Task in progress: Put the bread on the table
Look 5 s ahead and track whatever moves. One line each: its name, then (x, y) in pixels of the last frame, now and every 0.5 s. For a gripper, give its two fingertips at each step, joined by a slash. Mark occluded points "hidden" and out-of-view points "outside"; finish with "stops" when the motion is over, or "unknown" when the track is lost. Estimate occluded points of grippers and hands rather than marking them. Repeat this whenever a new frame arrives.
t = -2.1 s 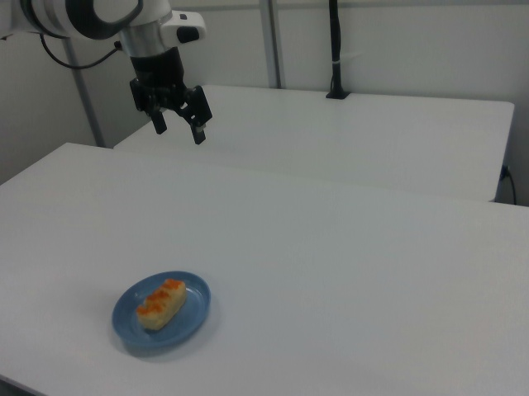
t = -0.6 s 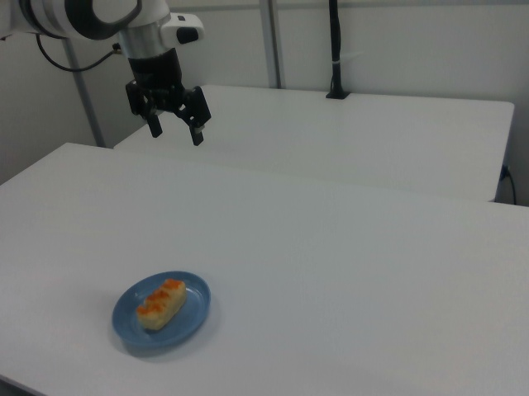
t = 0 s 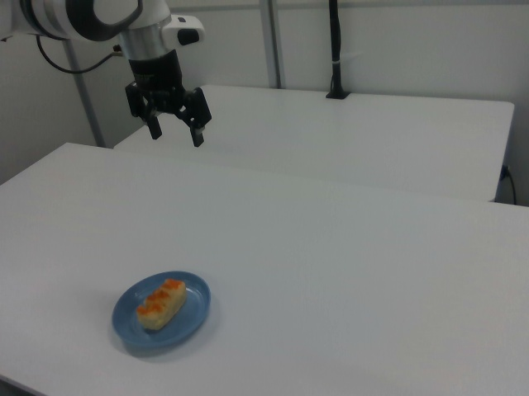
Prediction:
gripper: (197, 145)/(159, 139) (197, 145)/(159, 139) (197, 146)/(158, 140) (197, 148)/(158, 142) (196, 151)/(157, 144) (195, 152)/(156, 145) (181, 185)/(142, 178) (168, 239)/(129, 230) (170, 271)/(133, 263) (173, 291)/(136, 282) (174, 304)/(148, 298)

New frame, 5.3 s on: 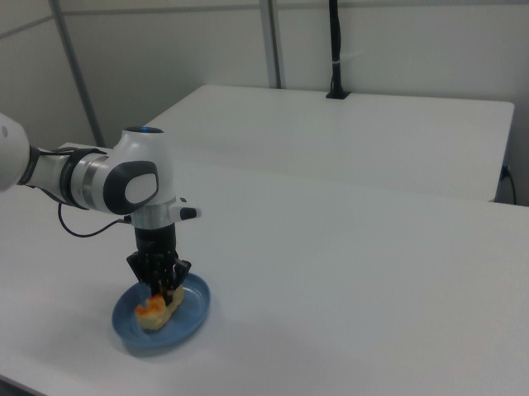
toasted bread roll: (160, 305) (202, 291) (243, 277) (284, 272) (322, 311) (323, 312) (322, 310) stops
gripper: (167, 304)/(156, 302) (172, 274)/(166, 273) (229, 226)/(223, 225) (291, 271)/(286, 271) (330, 313)/(325, 313) (351, 310)/(318, 307) (357, 279)/(314, 274) (302, 216)/(267, 206) (222, 156)/(191, 147) (192, 157)/(158, 153) (198, 158)/(161, 156)

